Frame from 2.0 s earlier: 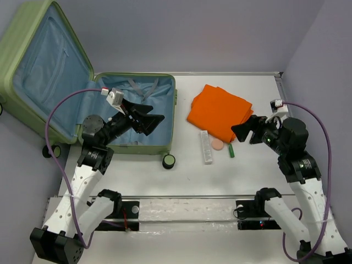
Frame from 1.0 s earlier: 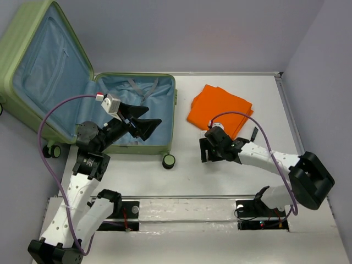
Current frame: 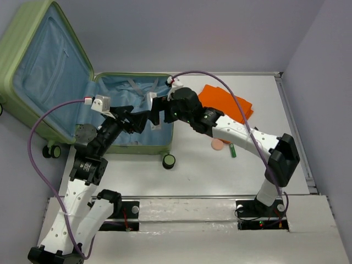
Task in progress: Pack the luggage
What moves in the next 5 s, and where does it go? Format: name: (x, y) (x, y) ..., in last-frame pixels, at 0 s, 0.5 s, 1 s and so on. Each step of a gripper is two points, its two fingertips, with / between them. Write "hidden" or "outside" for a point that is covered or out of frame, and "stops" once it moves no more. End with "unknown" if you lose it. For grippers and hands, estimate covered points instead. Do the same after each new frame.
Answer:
long white box: (154, 111) (147, 116) stops
round pink puff: (217, 144) (217, 144) hidden (150, 106) hidden hidden hidden hidden hidden hidden hidden
small green tube: (232, 150) (232, 150) (232, 150) (232, 150) (232, 150) (229, 151) (205, 148) (150, 141) (132, 139) stops
slim black tube: (254, 135) (254, 135) (254, 135) hidden (254, 135) (254, 135) (254, 135) (254, 135) (254, 135) (254, 135) (201, 96)
robot's left gripper: (133, 106)/(149, 110) (137, 107)/(152, 111) (146, 110)/(159, 115) (140, 108)/(154, 112) (138, 108)/(153, 111) (140, 108)/(154, 112) (140, 109)/(155, 113) (139, 108)/(154, 112) (144, 110)/(158, 114) (144, 110)/(158, 115) (141, 109)/(156, 113)
robot's right gripper: (150, 115)/(166, 110) (209, 140)/(217, 140) (215, 143)/(215, 143) (152, 110)/(167, 106) (220, 138)/(233, 140) (229, 152)/(237, 154) (207, 145)/(209, 145) (186, 117)/(197, 119) (251, 133)/(264, 142) (252, 142)/(253, 142) (201, 106)/(203, 107)

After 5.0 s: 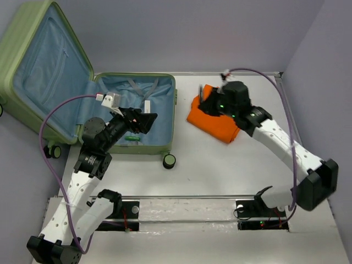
folded orange cloth: (220, 113) (220, 113) (220, 113) (225, 114) (235, 118) (233, 120) (226, 127) (224, 130) (227, 126) (228, 115) (167, 73)
slim black tube: (201, 96) (138, 136) (138, 136) (138, 136) (138, 136) (138, 136) hidden hidden hidden hidden (138, 136)
robot's left gripper: (141, 109)/(156, 113) (136, 109)/(152, 111) (141, 109)/(155, 112) (144, 110)/(159, 113) (193, 119)/(209, 125) (211, 106)/(227, 111) (193, 111)/(208, 114) (204, 118)/(215, 120) (214, 119)/(215, 120) (226, 101)/(227, 101) (152, 61)/(154, 60)
robot's right gripper: (201, 106)/(203, 106) (198, 115)/(212, 118) (229, 127)/(241, 138) (229, 125)/(231, 127) (256, 132)/(258, 135) (245, 136)/(247, 138) (234, 145)/(236, 147) (234, 145)/(236, 147) (235, 144)/(237, 146) (232, 131)/(234, 132) (181, 91)/(183, 91)

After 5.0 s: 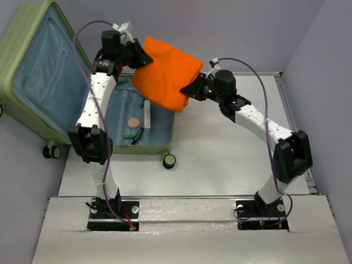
green hard-shell suitcase: (85, 89) (85, 89) (85, 89) (85, 89) (85, 89) (86, 88) (113, 94) (134, 109) (153, 114) (162, 115) (163, 115)
folded orange cloth: (167, 73) (129, 118) (129, 118) (129, 118) (129, 118) (129, 118) (131, 118) hidden hidden hidden hidden
robot's left gripper: (152, 61)/(153, 60) (108, 90)/(122, 81) (54, 116)/(72, 100) (42, 139)/(60, 124) (37, 133)/(47, 123) (46, 124)/(47, 123) (96, 121)/(98, 121) (158, 134)/(178, 147) (126, 103)/(150, 104) (115, 70)/(131, 63) (113, 47)/(124, 39)
robot's right gripper: (181, 91)/(183, 91) (142, 134)/(153, 134) (163, 109)/(163, 109) (179, 136)/(186, 133) (175, 137)/(184, 132) (170, 126)/(174, 125) (172, 124)/(173, 124) (179, 123)/(180, 123) (204, 123)/(205, 123) (236, 114)/(237, 114) (192, 161)/(192, 161)

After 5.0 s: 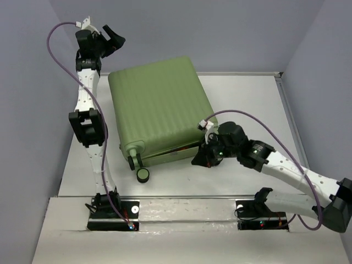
green hard-shell suitcase: (163, 115) (168, 114) (173, 113) (178, 112) (181, 116) (181, 117) (180, 117) (173, 111) (169, 110) stops
robot's left gripper: (113, 47)/(125, 39) (133, 69)/(140, 64) (117, 88)/(126, 79) (132, 140)/(146, 134) (142, 138)/(156, 137) (134, 99)/(152, 96) (118, 89)/(135, 82) (122, 94)/(140, 92) (161, 155)/(167, 157) (166, 159)/(172, 160) (170, 158)/(175, 160)
robot's right gripper: (192, 161)/(192, 161) (191, 151)/(191, 151) (212, 125)/(212, 125) (199, 76)/(209, 80) (171, 63)/(180, 65) (229, 98)/(229, 98) (228, 132)/(228, 132) (214, 116)/(215, 116) (211, 153)/(215, 152) (205, 148)/(208, 144) (201, 147)/(203, 143)

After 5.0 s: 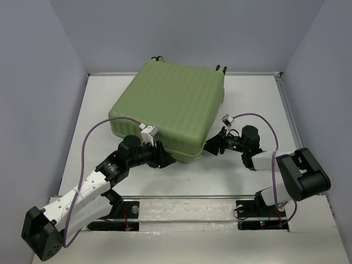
green hard-shell suitcase: (169, 110) (169, 110) (171, 108) (174, 106) (174, 106) (174, 107) (174, 107) (178, 112) (175, 108) (180, 110) (180, 111)
robot's left gripper: (170, 158)/(175, 160) (173, 155)/(178, 156) (179, 144)/(184, 146) (185, 144)/(192, 146) (117, 73)/(137, 68) (119, 87)/(135, 82) (129, 88)/(141, 85) (131, 95)/(140, 92) (126, 115)/(136, 112) (135, 122)/(148, 121) (137, 117)/(151, 117)
robot's right gripper: (201, 147)/(203, 143) (198, 146)/(198, 146) (193, 162)/(193, 162) (180, 161)/(180, 161) (177, 162)/(177, 162) (178, 166)/(179, 166) (210, 148)/(211, 148) (216, 129)/(216, 129) (208, 110)/(213, 111) (230, 97)/(234, 97) (224, 149)/(229, 148)

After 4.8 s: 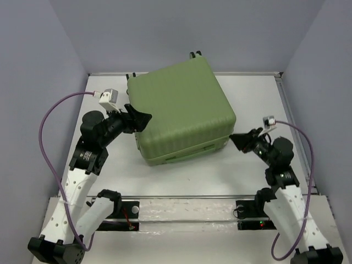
green hard-shell suitcase: (180, 111) (180, 111) (180, 111) (180, 111) (181, 111) (185, 109) (187, 110) (188, 110) stops
robot's left gripper: (138, 115)/(151, 115) (134, 129)/(149, 129) (133, 137)/(148, 136) (139, 142)/(154, 142) (142, 141)/(155, 140) (146, 139)/(159, 136) (153, 115)/(167, 112) (126, 84)/(141, 78) (127, 89)/(135, 78) (140, 84)/(144, 72) (141, 71)/(141, 64)
robot's right gripper: (230, 133)/(233, 132) (223, 146)/(227, 146) (222, 142)/(225, 142) (220, 142)/(221, 141) (199, 157)/(199, 157) (148, 167)/(149, 167) (160, 181)/(163, 178) (177, 195)/(186, 189) (186, 195)/(198, 189) stops

